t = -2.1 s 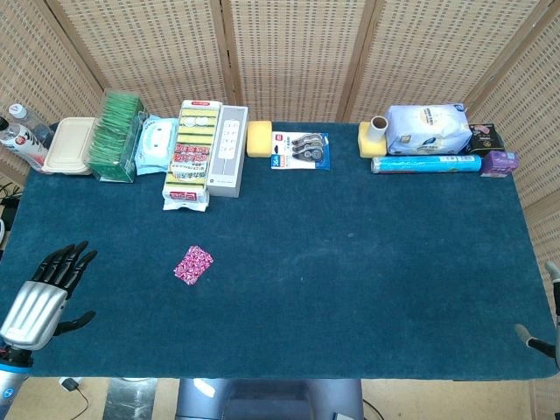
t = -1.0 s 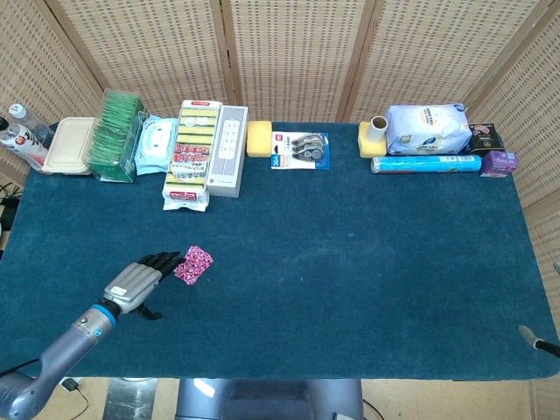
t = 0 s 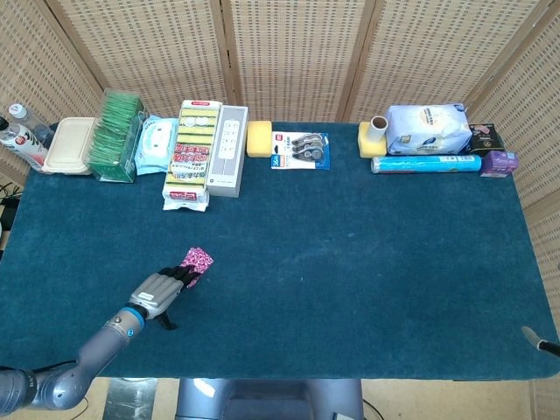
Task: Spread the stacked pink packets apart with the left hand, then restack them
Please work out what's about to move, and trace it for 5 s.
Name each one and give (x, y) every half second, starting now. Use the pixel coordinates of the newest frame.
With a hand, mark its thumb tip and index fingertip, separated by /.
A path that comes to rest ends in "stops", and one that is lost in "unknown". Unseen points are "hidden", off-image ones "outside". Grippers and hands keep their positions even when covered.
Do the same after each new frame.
pink patterned packet: (192, 269) (190, 282) (189, 287) (189, 287) (188, 290) (180, 299) (172, 309) (172, 309) (172, 309) (172, 309) hidden
pink patterned packet: (193, 267) (192, 271) (192, 272) (192, 272) (192, 272) (192, 272) (192, 272) (192, 272) (192, 272) (194, 273) (201, 279)
left robot hand: (176, 327)/(200, 274) (171, 342)/(198, 288) (159, 352)/(190, 298) (166, 341)/(196, 286) (165, 344)/(195, 291) (155, 355)/(187, 301) (141, 368)/(176, 312) (153, 348)/(184, 292) (166, 327)/(193, 273) (170, 329)/(197, 275) (182, 338)/(211, 284)

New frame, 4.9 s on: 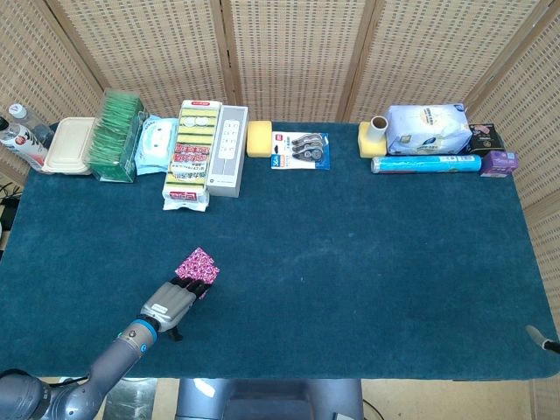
pink patterned packet: (201, 279) (201, 279) (201, 279) (203, 281) (208, 285) stops
left robot hand: (181, 339)/(211, 285) (183, 334)/(212, 280) (176, 324)/(201, 269) (179, 332)/(206, 279) (186, 340)/(216, 287) (186, 336)/(216, 283) (188, 339)/(218, 287) (193, 345)/(224, 293) (184, 332)/(213, 278) (179, 314)/(206, 261) (175, 298)/(200, 246)

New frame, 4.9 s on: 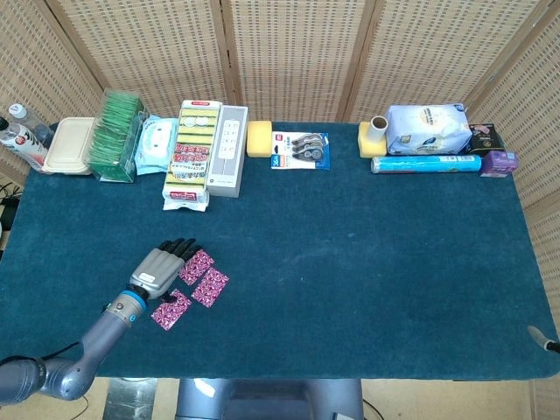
left robot hand: (176, 299)/(201, 248) (171, 293)/(195, 241) (177, 289)/(201, 244) (182, 287)/(206, 245) stops

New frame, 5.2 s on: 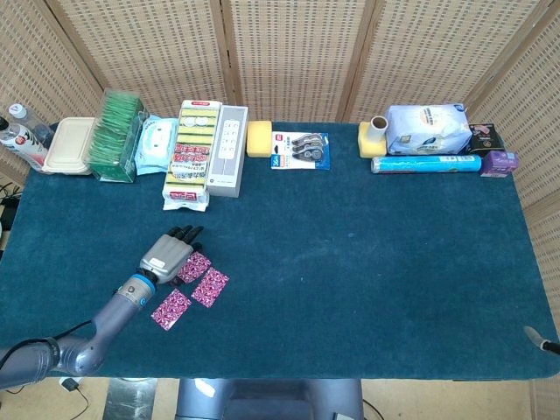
pink patterned packet: (193, 267) (183, 270) (172, 289) (169, 302) (171, 308) stops
left robot hand: (180, 283)/(200, 250) (171, 286)/(190, 254) (160, 306)/(179, 271) (156, 320)/(176, 284) (158, 327)/(177, 289) (160, 327)/(177, 287) (157, 327)/(181, 283) (172, 318)/(194, 273) (188, 309)/(209, 266) (194, 308)/(216, 265) (195, 309)/(218, 265)

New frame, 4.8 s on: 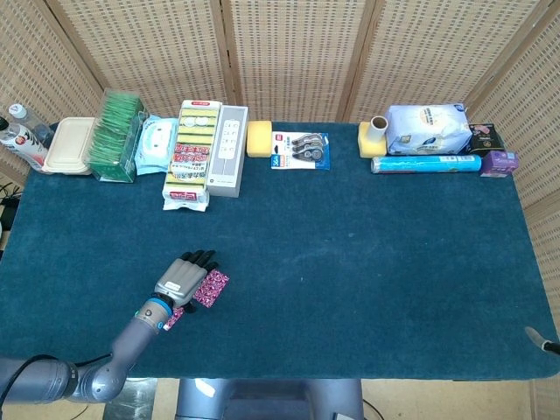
pink patterned packet: (210, 287) (210, 287) (211, 288) (211, 288) (209, 289) (210, 291) (199, 294) (177, 302) stops
left robot hand: (194, 310)/(218, 265) (196, 309)/(219, 265) (197, 310)/(220, 267) (198, 309)/(219, 268) (197, 308)/(218, 269) (198, 308)/(219, 273) (187, 310)/(207, 275) (166, 318)/(185, 285) (162, 324)/(180, 287) (159, 323)/(181, 281) (157, 312)/(179, 268)

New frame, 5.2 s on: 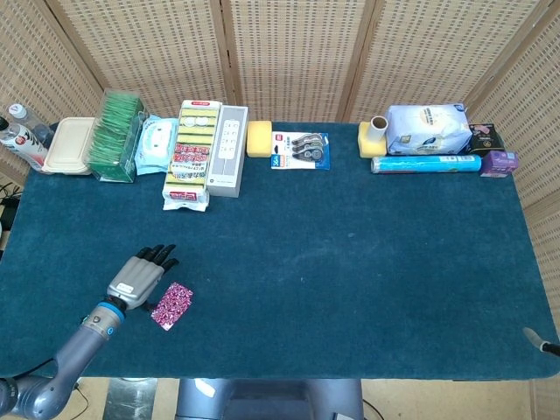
left robot hand: (156, 307)/(178, 262) (151, 315)/(173, 270) (154, 321)/(178, 276) (157, 328)/(184, 283) (157, 329)/(184, 284) (151, 325)/(176, 279) (147, 324)/(169, 278) (149, 328)/(172, 281) (148, 330)/(171, 282) (145, 329)/(168, 281) (136, 331)/(159, 283)

